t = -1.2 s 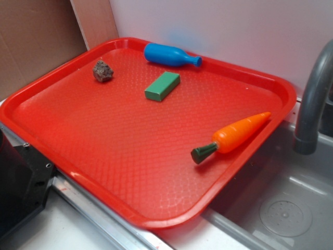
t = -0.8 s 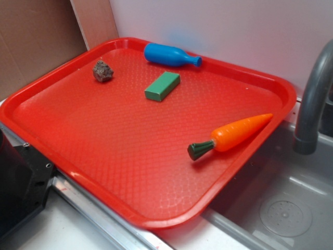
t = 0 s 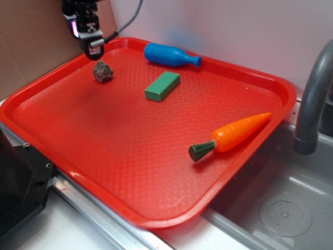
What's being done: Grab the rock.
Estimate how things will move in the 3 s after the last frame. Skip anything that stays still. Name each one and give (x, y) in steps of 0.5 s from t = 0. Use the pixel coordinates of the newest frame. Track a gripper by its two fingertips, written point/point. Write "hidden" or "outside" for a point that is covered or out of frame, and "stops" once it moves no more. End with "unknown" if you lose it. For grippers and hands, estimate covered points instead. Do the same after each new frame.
brown speckled rock: (103, 71) (103, 71) hidden hidden hidden hidden (71, 49)
robot's right gripper: (88, 40)/(100, 56) (104, 54)/(109, 74) (103, 60)/(110, 79) (112, 68)/(117, 86) (110, 73)/(115, 90) (107, 75)/(112, 90) (90, 54)/(99, 69)

